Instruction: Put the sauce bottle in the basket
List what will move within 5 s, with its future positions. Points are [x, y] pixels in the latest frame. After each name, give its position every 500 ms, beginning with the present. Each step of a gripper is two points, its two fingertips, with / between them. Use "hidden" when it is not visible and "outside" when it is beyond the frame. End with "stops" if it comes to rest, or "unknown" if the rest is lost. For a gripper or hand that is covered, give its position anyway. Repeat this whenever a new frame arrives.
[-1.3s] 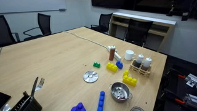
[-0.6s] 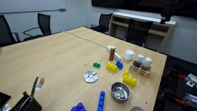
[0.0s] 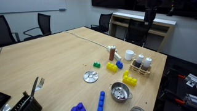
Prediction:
red sauce squeeze bottle: [112, 53] [112, 53] [112, 53] [112, 53] [112, 53] [112, 53] [112, 53] [112, 53] [113, 52] [115, 50] [121, 49]
gripper: [149, 26]/[146, 29] [147, 27]/[144, 29] [131, 36]/[126, 39] [120, 40]/[116, 43] [119, 39]/[115, 43] [117, 43]/[112, 46] [115, 46]/[111, 50] [114, 48]/[111, 50] [113, 48]/[111, 50] [116, 44]/[114, 46] [123, 45]/[120, 46]

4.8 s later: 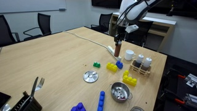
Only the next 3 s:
red sauce squeeze bottle: [118, 49] [127, 48] [135, 46] [141, 55] [143, 58] [141, 60] [136, 61]
gripper: [120, 44]/[117, 46] [130, 44]/[126, 44] [139, 42]/[135, 43] [145, 51]/[140, 51] [147, 55]/[142, 55] [145, 57]/[140, 57] [142, 53]/[134, 53]

